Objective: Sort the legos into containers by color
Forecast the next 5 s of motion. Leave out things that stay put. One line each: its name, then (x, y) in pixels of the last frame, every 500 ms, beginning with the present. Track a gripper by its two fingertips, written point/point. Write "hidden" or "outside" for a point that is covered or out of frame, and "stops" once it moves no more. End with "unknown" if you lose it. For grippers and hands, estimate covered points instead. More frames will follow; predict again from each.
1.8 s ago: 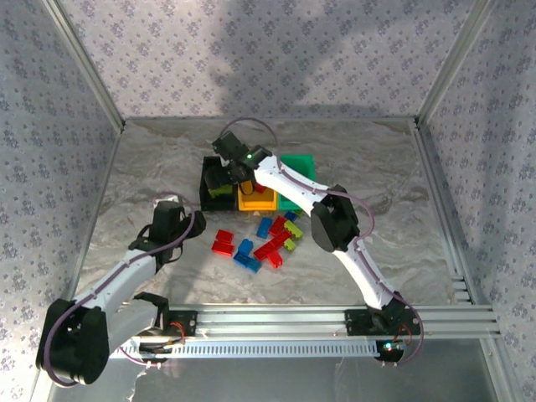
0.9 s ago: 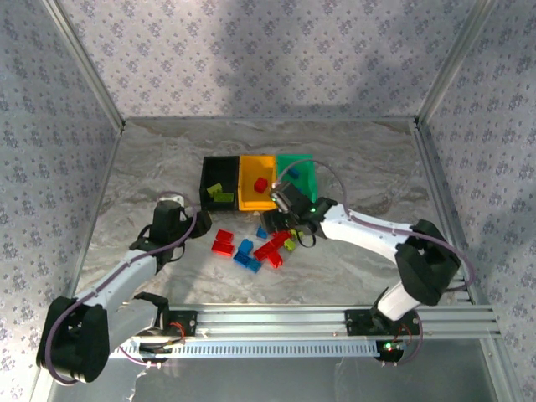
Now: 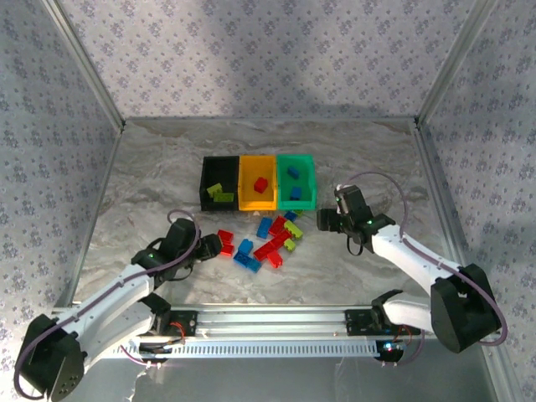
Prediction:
red lego brick: (222, 249) (222, 249) (222, 249) (223, 250) (224, 250) hidden hidden hidden hidden hidden (255, 171)
robot's left gripper: (202, 248)/(218, 243) (211, 250)/(231, 245) (209, 251)/(231, 250) (214, 248)/(235, 249) (216, 247)/(234, 248) (221, 224)/(239, 224) (247, 176)/(265, 178) (239, 177)/(267, 183) (226, 204)/(255, 208) (214, 228)/(243, 230) (216, 234)/(239, 236)

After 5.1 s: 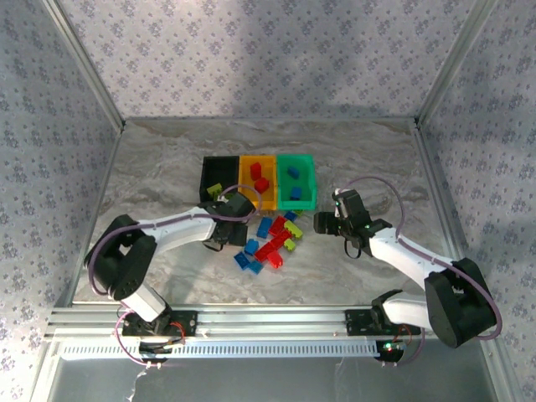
robot's left gripper: (215, 235)/(238, 237) (219, 239)/(233, 240) (225, 228)/(238, 229) (246, 182)/(260, 185) (239, 191)/(261, 196) (238, 223)/(259, 230) (240, 239)/(258, 246) (242, 245)/(258, 251) (245, 245)/(255, 250) (260, 215)/(270, 219) (285, 179)/(295, 183)

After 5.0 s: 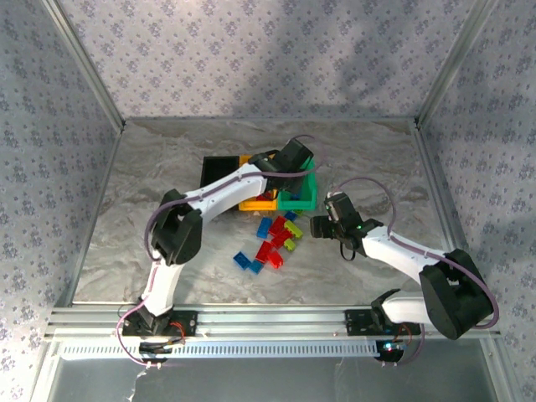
robot's left gripper: (285, 178)/(295, 182) (275, 188)/(292, 195) (261, 214)/(280, 221) (253, 224)/(272, 230) (267, 251)/(282, 263) (271, 255)/(283, 269) (272, 252)/(285, 267) (270, 254)/(280, 265) (272, 251)/(280, 260) (257, 190)/(268, 196) (248, 170)/(273, 182)
robot's right gripper: (316, 224)/(339, 222) (316, 224)/(339, 222) (316, 220)/(339, 218) (312, 210)/(335, 209) (313, 212)/(336, 211) stops

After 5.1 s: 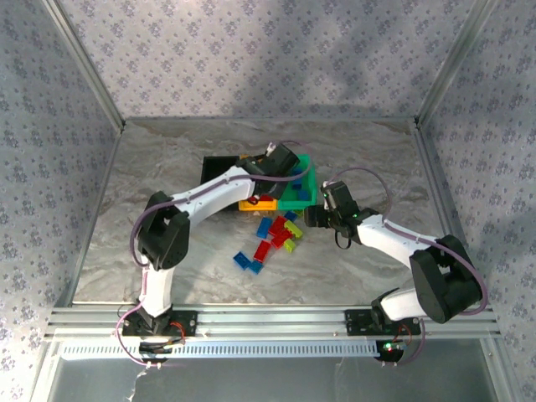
robot's left gripper: (249, 173)/(274, 185) (265, 211)/(285, 226) (275, 233)/(291, 248) (284, 234)/(301, 250) (282, 237)/(299, 252) (286, 241)/(296, 249) (284, 231)/(293, 238) (278, 234)/(292, 243) (280, 239)/(295, 249) stops

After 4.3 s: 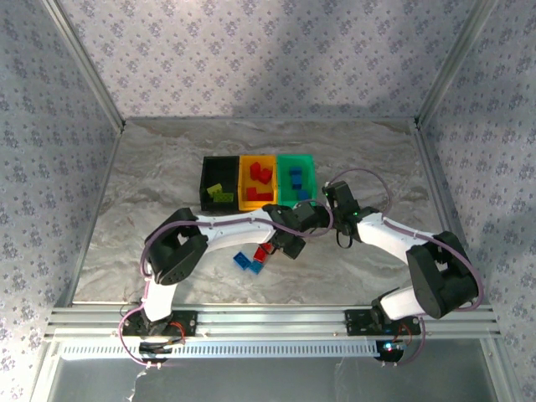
robot's left gripper: (281, 240)/(294, 249) (282, 241)/(294, 250) (283, 241)/(291, 248) (287, 237)/(295, 243) (245, 195)/(254, 198) (215, 174)/(224, 175) (208, 178)/(230, 180) (210, 208)/(231, 208) (207, 210)/(228, 210) (189, 208)/(208, 206) (177, 217)/(195, 212)
robot's right gripper: (310, 216)/(333, 215) (314, 218)/(336, 217) (314, 218)/(337, 217) (312, 217)/(334, 217) (309, 217)/(331, 216) (308, 217)/(331, 216) (293, 221)/(313, 217) (287, 232)/(304, 227) (293, 234)/(299, 233) (291, 226)/(297, 224) (230, 194)/(237, 192)

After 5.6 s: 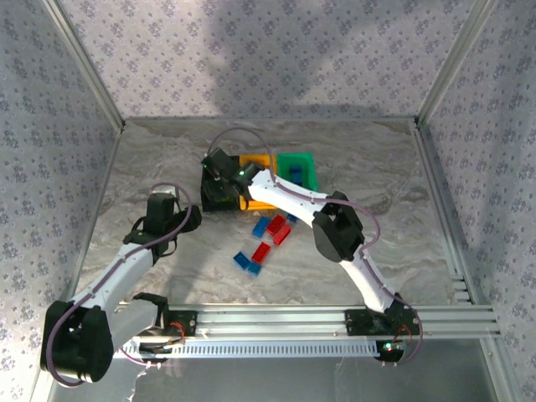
red lego brick: (281, 234) (281, 234) (281, 234) (281, 234) (282, 235) (284, 238) hidden (258, 178) stops
robot's left gripper: (177, 217)/(195, 212) (181, 218)/(198, 213) (186, 217)/(203, 212) (188, 217)/(204, 213) (188, 217)/(204, 213) (188, 217)/(204, 213) (188, 217)/(204, 213) (188, 217)/(205, 213) (191, 218)/(207, 214) stops
robot's right gripper: (212, 190)/(227, 184) (249, 209)/(266, 204) (275, 226)/(292, 224) (273, 225)/(291, 224) (275, 228)/(292, 228) (280, 231)/(287, 231) (274, 214)/(281, 213) (259, 173)/(275, 173) (272, 218)/(288, 217) (271, 217)/(287, 220) (273, 218)/(289, 223)

